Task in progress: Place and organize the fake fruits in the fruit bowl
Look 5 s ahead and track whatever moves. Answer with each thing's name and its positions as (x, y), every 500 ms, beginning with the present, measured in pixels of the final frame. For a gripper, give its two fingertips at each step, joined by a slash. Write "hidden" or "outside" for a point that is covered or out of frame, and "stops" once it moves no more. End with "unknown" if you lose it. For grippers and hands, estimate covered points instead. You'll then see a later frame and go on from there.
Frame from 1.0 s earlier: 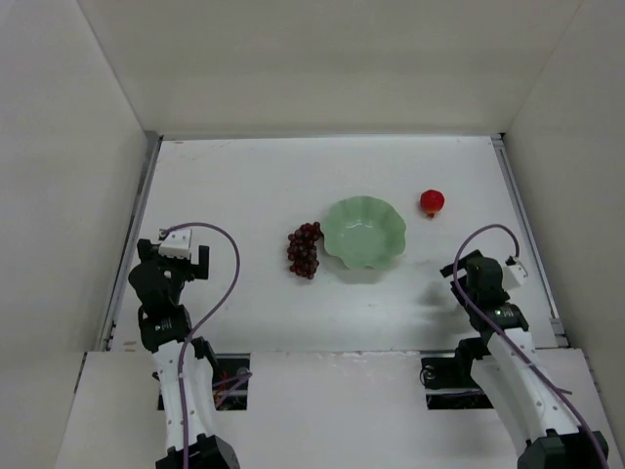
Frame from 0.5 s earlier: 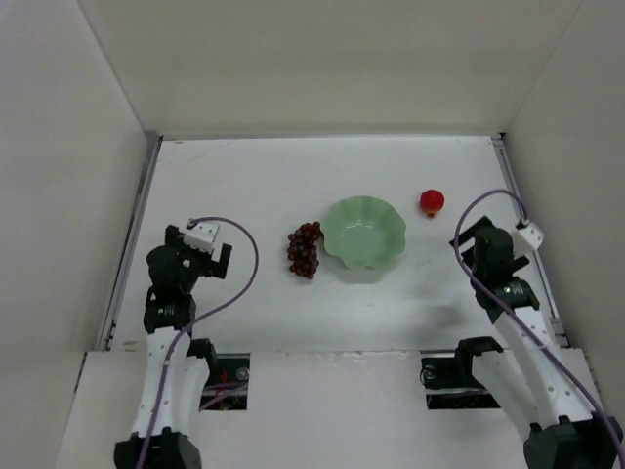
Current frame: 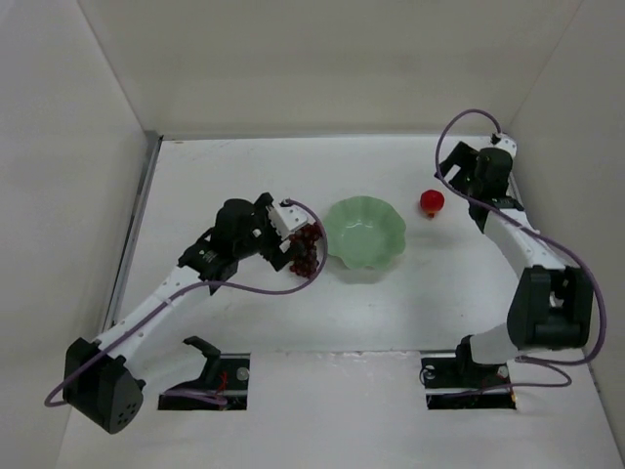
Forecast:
red pomegranate: (432, 202) (432, 202) (432, 202) (376, 212) (359, 230) (367, 224) (368, 223) (368, 223) (369, 223) (375, 224) (375, 224)
bunch of dark red grapes: (304, 249) (304, 249) (304, 249) (304, 249) (304, 249) (305, 251) (300, 247) (286, 228) (345, 219) (353, 237) (353, 237)
robot's left gripper: (277, 216)/(297, 248) (274, 228)/(298, 256) (272, 233)/(295, 260) (275, 233)/(299, 260) (282, 236)/(306, 261) (291, 242)/(314, 256) (300, 247)/(305, 249) (283, 203)/(289, 207) (341, 205)/(345, 210) (351, 195)/(367, 219) (231, 169)/(261, 185)
robot's right gripper: (440, 166)/(467, 181) (419, 190)/(445, 202) (424, 197)/(445, 205) (351, 199)/(373, 199) (355, 204)/(384, 205) (392, 207)/(421, 211) (404, 209)/(432, 215) (401, 207)/(430, 213) (432, 199)/(459, 211) (430, 209)/(458, 221) (444, 223)/(470, 241)

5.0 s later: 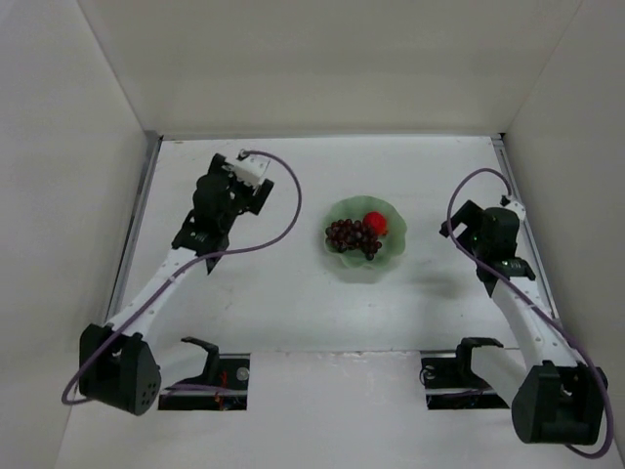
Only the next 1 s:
robot's left gripper: (231, 169)/(260, 185) (183, 230)/(215, 239) (166, 223)/(201, 226)
robot's right gripper: (444, 223)/(470, 241) (448, 241)/(473, 262) (452, 245)/(476, 267)

